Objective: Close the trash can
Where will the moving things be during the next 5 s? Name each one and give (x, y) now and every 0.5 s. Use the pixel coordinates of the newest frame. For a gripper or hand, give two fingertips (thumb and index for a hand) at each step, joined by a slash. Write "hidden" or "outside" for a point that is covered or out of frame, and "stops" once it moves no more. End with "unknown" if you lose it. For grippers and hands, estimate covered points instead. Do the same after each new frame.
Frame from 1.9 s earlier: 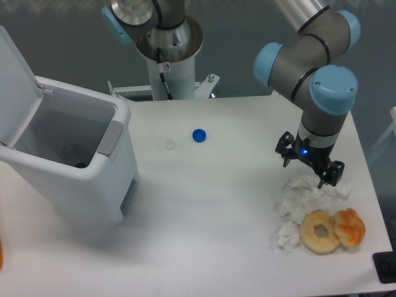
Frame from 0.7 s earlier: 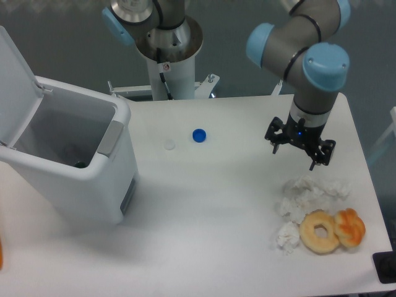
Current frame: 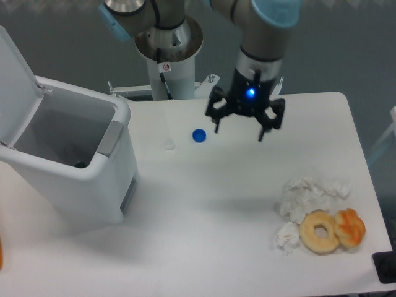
white trash can lid: (11, 90) (11, 90) (11, 90) (11, 90) (11, 90) (11, 90) (11, 90) (11, 90) (12, 90) (15, 90) (23, 96)
gripper: (256, 138)/(216, 130) (203, 112)/(159, 104) (140, 81)/(92, 69) (83, 68)/(33, 46) (52, 49)/outside (27, 43)/outside (20, 48)/outside (29, 54)/outside (38, 54)/outside (56, 60)/(7, 37) (90, 68)/(40, 50)

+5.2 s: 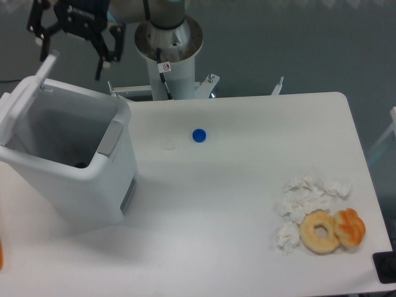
white trash can lid: (26, 99) (39, 110) (46, 114) (52, 119) (55, 121) stops
gripper: (96, 78)/(46, 61) (109, 105)/(60, 90) (134, 121)/(87, 111) (144, 128)/(99, 121) (142, 128)/(97, 121) (142, 138)/(96, 131) (141, 143)/(96, 136) (141, 145)/(97, 137) (142, 147)/(97, 139) (145, 139)/(97, 131) (230, 146)/(186, 138)

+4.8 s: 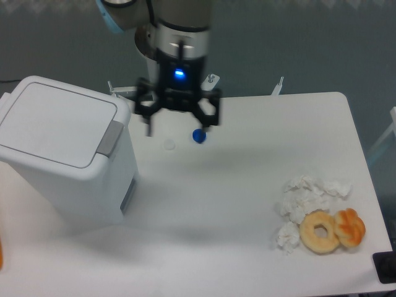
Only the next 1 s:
human hand: outside (41, 194)/(24, 148) (37, 178)/(25, 134)
gripper: (198, 140)/(152, 134) (282, 158)/(242, 146) (326, 176)/(290, 158)

